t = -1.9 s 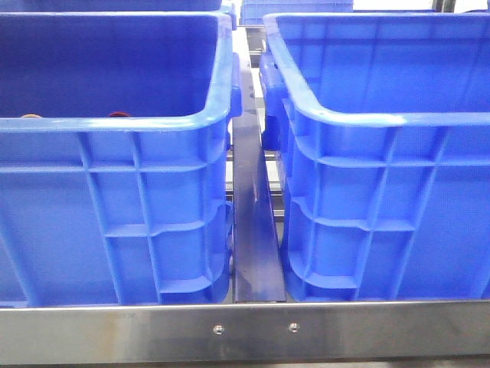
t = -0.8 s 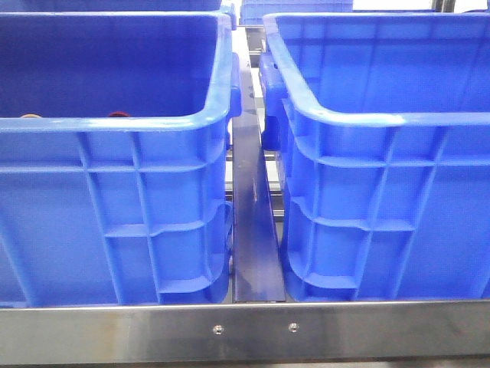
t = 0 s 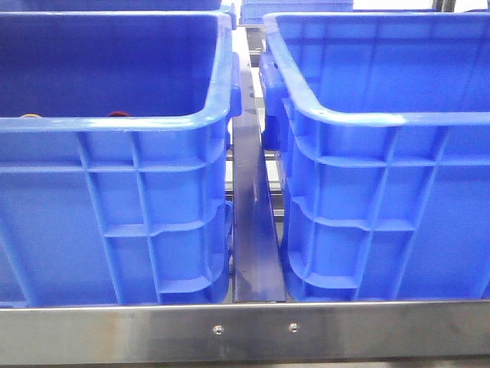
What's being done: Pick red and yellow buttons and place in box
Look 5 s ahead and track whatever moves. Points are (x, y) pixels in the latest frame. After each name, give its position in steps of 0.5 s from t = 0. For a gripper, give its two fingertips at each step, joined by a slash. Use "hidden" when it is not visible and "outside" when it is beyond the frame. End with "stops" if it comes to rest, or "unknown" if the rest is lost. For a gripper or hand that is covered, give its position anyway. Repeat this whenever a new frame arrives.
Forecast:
yellow push button: (30, 138) (30, 138) hidden (29, 127) hidden hidden (62, 16) (165, 37) (220, 48) stops
left gripper: outside (0, 124)/(38, 120) (3, 141)/(36, 138) (2, 140)/(33, 137) outside outside (43, 28)/(76, 18) (142, 48)/(176, 45) (195, 58)/(230, 60) stops

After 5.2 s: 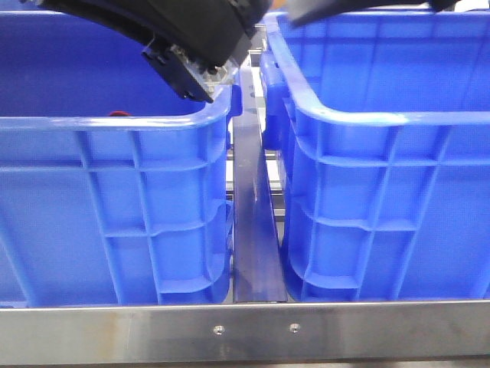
yellow push button: (220, 48) (219, 47) (315, 17) (402, 36) (411, 72) (399, 95) (390, 113) stops
left gripper: (195, 58)/(230, 60) (192, 58)/(233, 60) (174, 57)/(243, 61) (174, 58)/(246, 60) (176, 58)/(248, 59) (176, 57)/(249, 57) (177, 55)/(250, 55) (177, 54)/(250, 53) outside outside outside
right gripper: (289, 18)/(295, 0) (268, 21)/(270, 0) outside (412, 32)/(447, 31) (400, 50)/(440, 48) (381, 79)/(429, 77) (367, 90)/(423, 89) (371, 54)/(432, 53) outside outside outside

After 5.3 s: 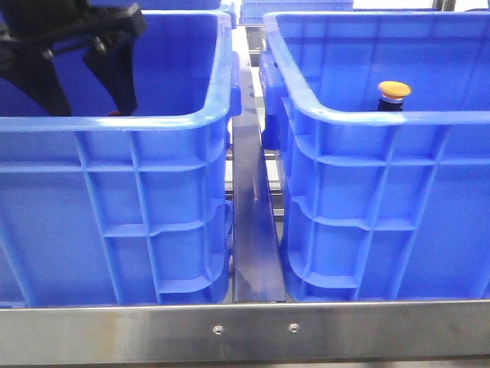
red push button: (116, 136) (114, 136) (111, 114) (119, 43) (177, 24) (243, 36) (266, 36) (266, 36) (265, 31) (319, 10) (427, 35)
left gripper: (66, 120)/(129, 114) (80, 138)/(123, 134) (87, 125)/(119, 123) (100, 50)/(131, 48) (156, 31)/(188, 32) (218, 46)/(252, 49) (241, 48)/(276, 50) (241, 48)/(276, 50) (239, 42)/(274, 44) (230, 42)/(287, 43) (225, 43)/(294, 43)
right gripper: outside outside outside outside outside outside outside (318, 35)/(322, 0) (310, 17)/(312, 0) outside (487, 32)/(488, 32)

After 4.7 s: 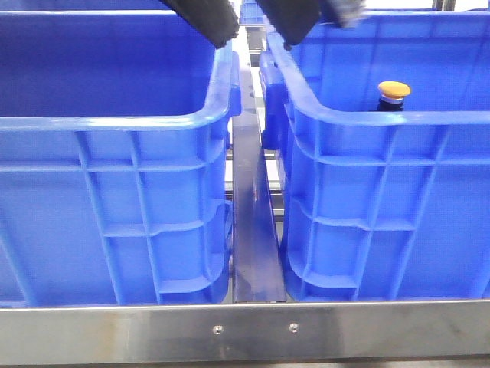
red push button: (346, 0) (481, 58) hidden hidden (480, 115) stops
left gripper: (225, 43)/(293, 43) (225, 43)/(294, 43) (229, 38)/(298, 38) (233, 32)/(302, 30) (233, 32)/(302, 30) (209, 27)/(278, 26) (149, 15)/(217, 17) (89, 2)/(156, 7) outside outside outside
right gripper: outside (487, 32)/(488, 32) outside outside (464, 93)/(488, 93) (455, 94)/(488, 94) outside outside outside outside outside

